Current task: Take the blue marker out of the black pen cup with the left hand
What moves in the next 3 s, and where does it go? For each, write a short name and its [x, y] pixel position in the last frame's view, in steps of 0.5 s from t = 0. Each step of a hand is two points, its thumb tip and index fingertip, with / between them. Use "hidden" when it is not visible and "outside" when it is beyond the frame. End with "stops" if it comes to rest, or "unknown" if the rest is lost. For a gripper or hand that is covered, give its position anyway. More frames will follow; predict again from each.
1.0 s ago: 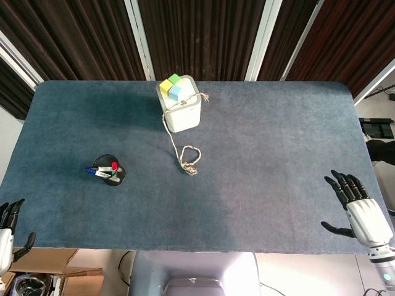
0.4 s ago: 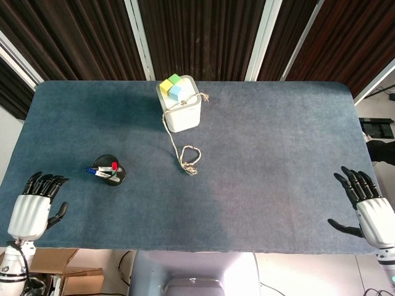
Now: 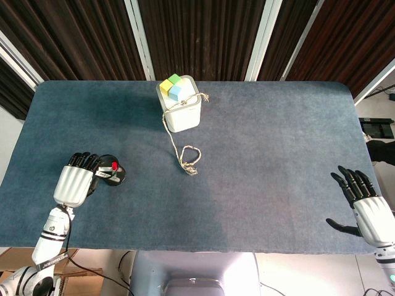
blue-capped marker: [103, 175] [103, 175] [103, 175] [91, 169] [89, 168] [137, 165] [153, 168]
black pen cup: [110, 170] [110, 170] [110, 170] [97, 166] stops
red-capped marker: [114, 170] [114, 170] [114, 170] [96, 157] stops
black-capped marker: [104, 169] [104, 169] [104, 169] hidden [88, 166] hidden hidden
left robot hand: [97, 178]/[101, 160] [96, 176]/[101, 161] [92, 173]/[95, 160] [92, 171]/[95, 160] [90, 171]/[93, 161] [138, 168]/[142, 158] [162, 169]/[170, 147]
right robot hand: [327, 220]/[331, 173] [325, 220]/[330, 173] [326, 220]/[331, 174] [327, 220]/[332, 174] [327, 221]/[332, 175] [328, 221]/[334, 175] [333, 222]/[339, 176]

